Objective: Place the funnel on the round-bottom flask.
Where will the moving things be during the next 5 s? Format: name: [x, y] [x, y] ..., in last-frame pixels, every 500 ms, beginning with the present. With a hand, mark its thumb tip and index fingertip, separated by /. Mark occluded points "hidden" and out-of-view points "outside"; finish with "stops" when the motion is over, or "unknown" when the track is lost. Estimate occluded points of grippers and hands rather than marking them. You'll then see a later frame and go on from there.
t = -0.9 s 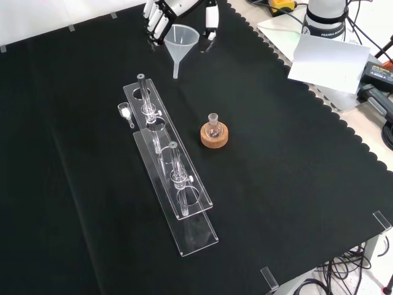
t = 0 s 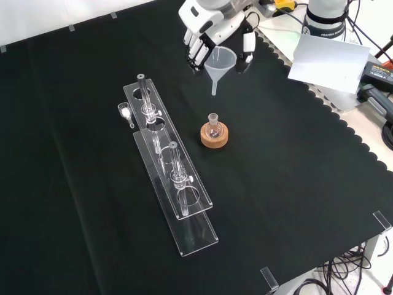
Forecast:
translucent plastic funnel: [219, 65] [220, 74] [222, 84] [222, 88] [219, 89] [217, 90] [216, 92] [216, 94] [216, 96] [216, 98] [215, 100]
white five-fingered robot hand: [239, 72]/[196, 74] [241, 81]/[199, 84] [242, 90]/[201, 95] [242, 95]/[202, 100] [239, 95]/[199, 100] [236, 96]/[197, 101] [235, 99]/[196, 104] [234, 101]/[196, 106] [234, 103]/[196, 108] [234, 105]/[195, 110] [233, 107]/[195, 112]

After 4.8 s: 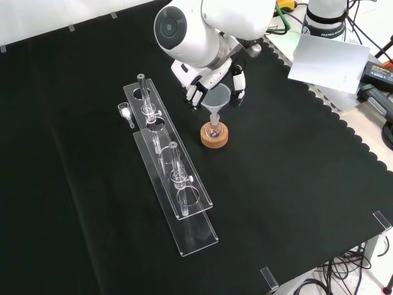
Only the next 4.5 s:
white five-fingered robot hand: [233, 106]/[195, 111] [233, 108]/[195, 113] [233, 109]/[195, 115] [232, 111]/[194, 116] [233, 112]/[195, 118] [235, 112]/[196, 119] [238, 114]/[192, 121] [241, 110]/[187, 114] [240, 95]/[183, 94] [237, 79]/[181, 76]

